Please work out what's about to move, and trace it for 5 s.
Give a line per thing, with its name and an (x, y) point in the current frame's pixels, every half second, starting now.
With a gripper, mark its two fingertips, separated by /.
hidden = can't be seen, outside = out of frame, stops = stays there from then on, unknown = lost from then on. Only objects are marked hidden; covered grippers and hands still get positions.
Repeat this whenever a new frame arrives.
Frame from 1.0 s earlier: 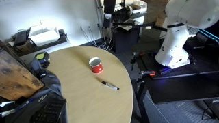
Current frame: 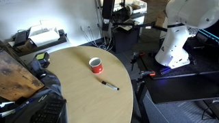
black and grey marker: (111, 86) (111, 86) (111, 86) (111, 86) (111, 86) (111, 86) (110, 86) (109, 85) (103, 79) (98, 76) (94, 69)
gripper: (106, 25)/(105, 30) (115, 50)/(111, 60) (109, 66)/(103, 75) (107, 71)/(102, 81) (108, 73)/(102, 83) (112, 81)/(107, 90) (108, 85)/(106, 88) (107, 83)/(105, 86) (100, 75)/(98, 77) (96, 72)/(93, 74) (94, 64)/(91, 65)

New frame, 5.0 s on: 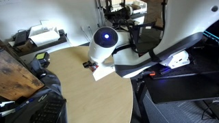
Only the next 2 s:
gripper: (94, 64)/(91, 65) (95, 56)/(92, 57) (94, 51)/(91, 51) (94, 50)/(91, 50) (94, 54)/(89, 55)

